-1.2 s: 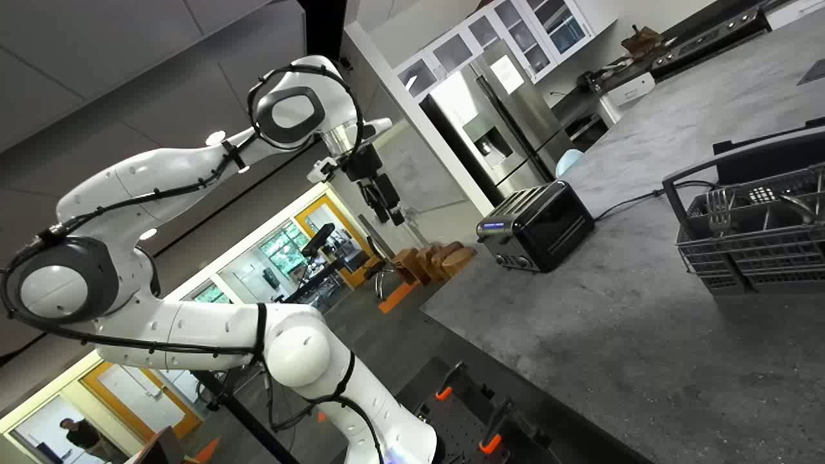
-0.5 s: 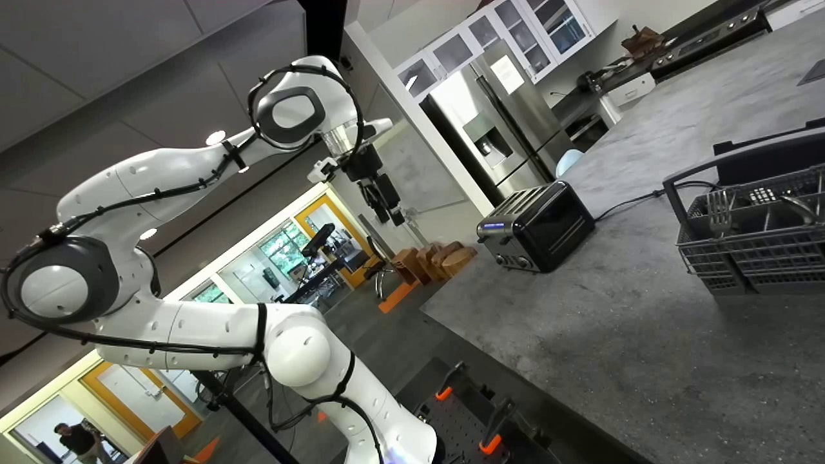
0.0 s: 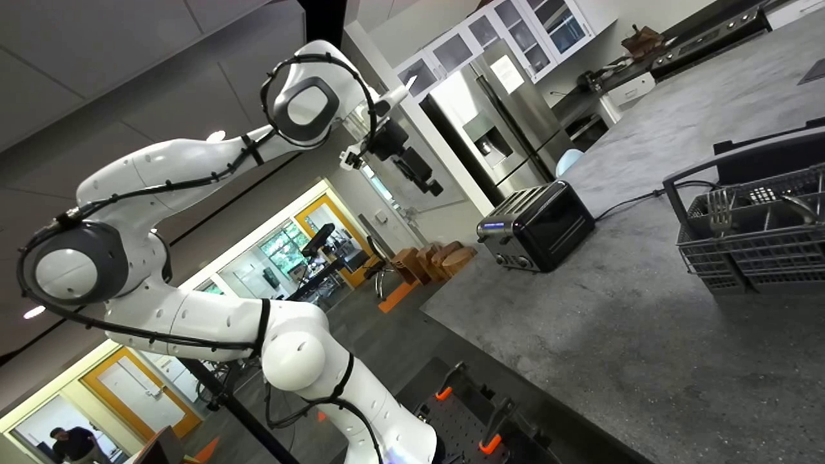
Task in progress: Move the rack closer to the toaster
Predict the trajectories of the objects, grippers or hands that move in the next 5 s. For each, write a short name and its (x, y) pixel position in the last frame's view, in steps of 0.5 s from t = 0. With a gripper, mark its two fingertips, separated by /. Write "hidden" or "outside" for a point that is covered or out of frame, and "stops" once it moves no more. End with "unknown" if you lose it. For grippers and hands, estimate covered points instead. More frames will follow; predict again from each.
grey plastic cutlery rack: (763, 227) (763, 227) (763, 227) (763, 227) (763, 227) (763, 227) (763, 227) (763, 227) (762, 227) (754, 221) (727, 211)
gripper: (439, 192)/(427, 190) (523, 155)/(514, 149) (612, 142)/(609, 123) (623, 138)/(620, 119) (651, 136)/(658, 108) (690, 146)/(702, 115) (724, 164)/(735, 134) (736, 171)/(743, 151) (741, 165)/(743, 159) (734, 164)/(736, 158) (695, 150)/(697, 144)

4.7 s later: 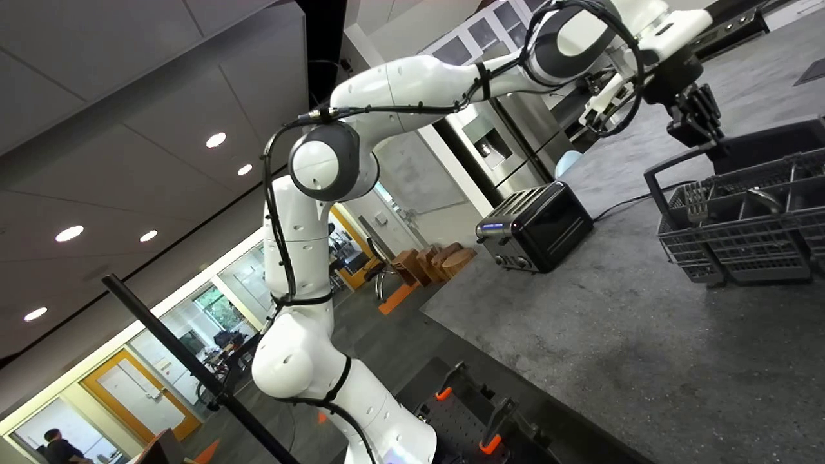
grey plastic cutlery rack: (748, 217) (708, 208) (659, 223) (624, 239) (606, 247) (607, 241) (622, 232) (638, 228) (648, 227) stops
gripper: (721, 156)/(723, 150) (665, 155)/(667, 150) (618, 177)/(621, 172) (583, 195)/(586, 190) (569, 204)/(572, 199) (569, 200)/(571, 196) (588, 186)/(589, 182) (607, 182)/(607, 178) (613, 184)/(613, 179) (605, 166)/(606, 152) (561, 143)/(571, 127)

